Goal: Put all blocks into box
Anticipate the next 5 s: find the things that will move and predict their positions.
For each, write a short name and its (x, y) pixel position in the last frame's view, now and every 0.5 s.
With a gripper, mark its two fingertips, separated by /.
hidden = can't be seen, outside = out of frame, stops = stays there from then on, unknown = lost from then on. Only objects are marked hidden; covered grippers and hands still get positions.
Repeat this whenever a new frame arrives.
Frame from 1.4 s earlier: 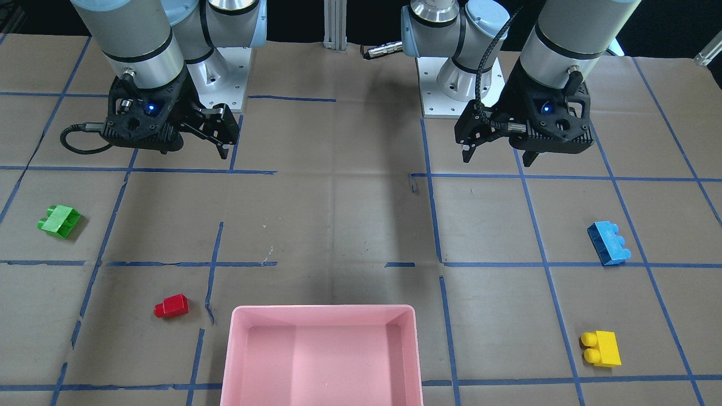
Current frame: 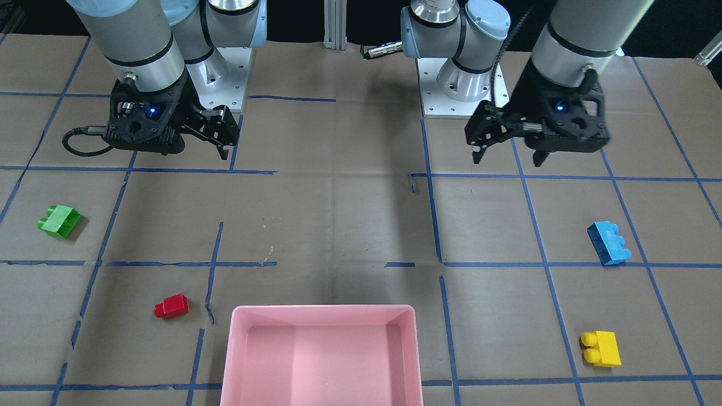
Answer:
robot's left gripper: (534, 164)/(479, 161) (624, 168)/(572, 169) (681, 166)/(635, 168) (690, 180)/(648, 180) (674, 215)/(637, 215) (649, 240)/(614, 241) (636, 246)/(603, 249) (630, 248)/(597, 251) (628, 248)/(597, 250) (623, 250)/(599, 252) (622, 251)/(601, 253)
robot's right gripper: (225, 158)/(171, 153) (224, 160)/(170, 155) (185, 163)/(129, 162) (85, 160)/(27, 160) (10, 177)/outside (41, 201)/outside (58, 213)/(15, 211) (53, 220)/(11, 219) (54, 223)/(12, 221) (62, 227)/(25, 221) (66, 233)/(29, 226)

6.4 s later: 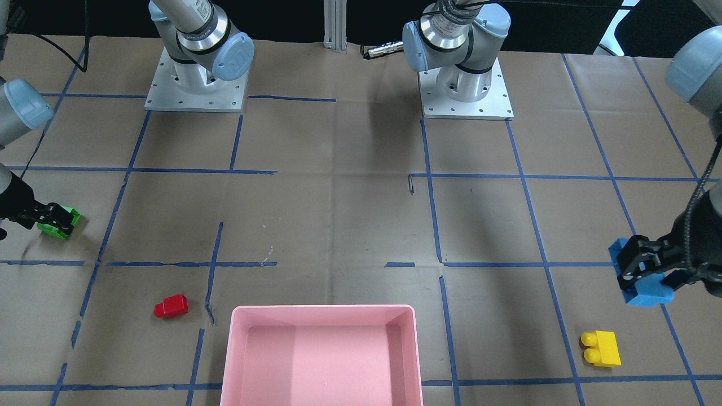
green block: (60, 222) (59, 223) (59, 222) (61, 218) (59, 216) (57, 213) (41, 200) (25, 187) (30, 199) (118, 263) (206, 328)
blue block: (641, 273) (530, 327) (436, 364) (389, 360) (381, 365) (381, 371) stops
robot's left gripper: (655, 292)/(617, 288) (537, 357)/(497, 354) (451, 378)/(413, 376) (409, 375)/(375, 373) (396, 374)/(362, 372) (404, 373)/(354, 373) (418, 376)/(363, 377) (477, 373)/(418, 378) (622, 356)/(565, 359) (694, 332)/(645, 328) (651, 342)/(608, 338)
robot's right gripper: (70, 231)/(33, 225) (72, 229)/(36, 224) (73, 228)/(45, 224) (65, 229)/(49, 227) (63, 229)/(49, 227) (63, 225)/(52, 223) (56, 213)/(51, 213) (25, 198)/(20, 197) (35, 214)/(29, 213) (154, 270)/(148, 270) (283, 359)/(277, 358)

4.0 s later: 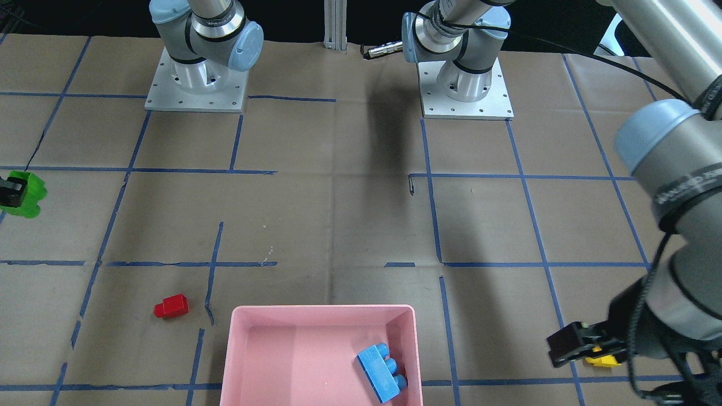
green block: (24, 194) (112, 259) (200, 323) (289, 388) (287, 399) stops
yellow block: (601, 348) (601, 348) (601, 348) (601, 348) (602, 349) (603, 350) (604, 351) (617, 350) (630, 349) (618, 358) (568, 366)
robot's left gripper: (611, 357)/(553, 361) (696, 332)/(646, 329) (654, 341)/(610, 337) (629, 347)/(588, 343) (619, 346)/(579, 342) (617, 347)/(578, 343) (610, 347)/(584, 345) (613, 346)/(587, 344) (640, 344)/(612, 341) (662, 346)/(628, 342) (578, 364)/(540, 361)
robot's right gripper: (30, 211)/(24, 211) (144, 264)/(138, 263) (278, 355)/(272, 354) (309, 379)/(289, 374) (315, 372)/(267, 362) (265, 349)/(210, 348) (193, 339)/(133, 348) (169, 321)/(113, 330) (179, 310)/(128, 317) (181, 303)/(139, 288) (168, 306)/(140, 275)

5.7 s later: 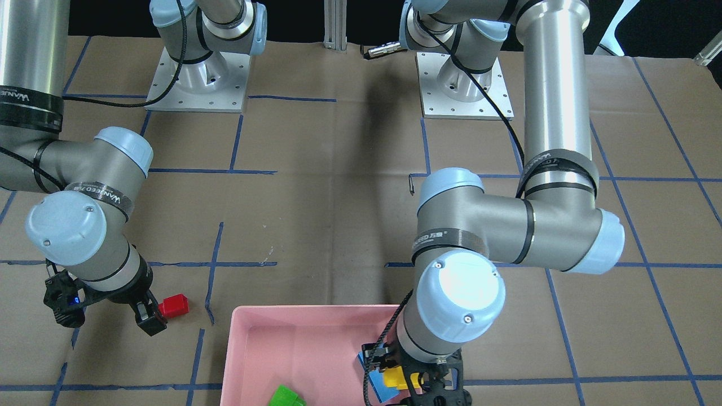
yellow block: (400, 373) (363, 386) (358, 387) stops
red block: (171, 306) (171, 306) (171, 306) (171, 306) (170, 306) (160, 306) (155, 308) (177, 327) (272, 350) (291, 355) (273, 354)
robot's left gripper: (420, 361)/(386, 365) (375, 373)/(344, 381) (390, 373)/(339, 383) (480, 347)/(421, 352) (542, 266)/(482, 265) (523, 193)/(469, 192) (516, 173)/(463, 171) (525, 172)/(472, 171) (529, 172)/(475, 171) (525, 171)/(472, 170) (523, 173)/(470, 172)
robot's right gripper: (161, 321)/(146, 282) (173, 323)/(158, 285) (180, 325)/(166, 287) (180, 322)/(165, 286) (179, 316)/(169, 291) (176, 311)/(170, 297) (158, 312)/(151, 298) (174, 327)/(160, 315) (285, 347)/(269, 340) (334, 357)/(316, 352) (341, 359)/(298, 347)

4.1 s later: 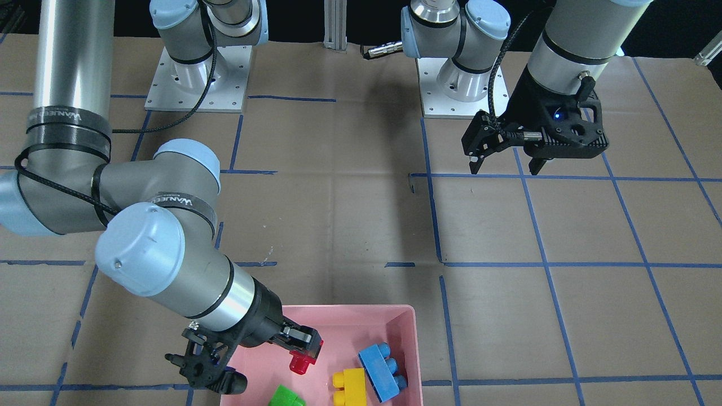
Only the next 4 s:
red block: (305, 356) (286, 355) (268, 353) (254, 352) stops
robot's right gripper: (310, 351)/(294, 345) (336, 358)/(314, 352) (337, 359)/(291, 346) (268, 328)/(214, 325) (215, 241)/(153, 247) (219, 167)/(161, 173) (225, 149)/(171, 154) (221, 143)/(168, 147) (219, 146)/(165, 149)

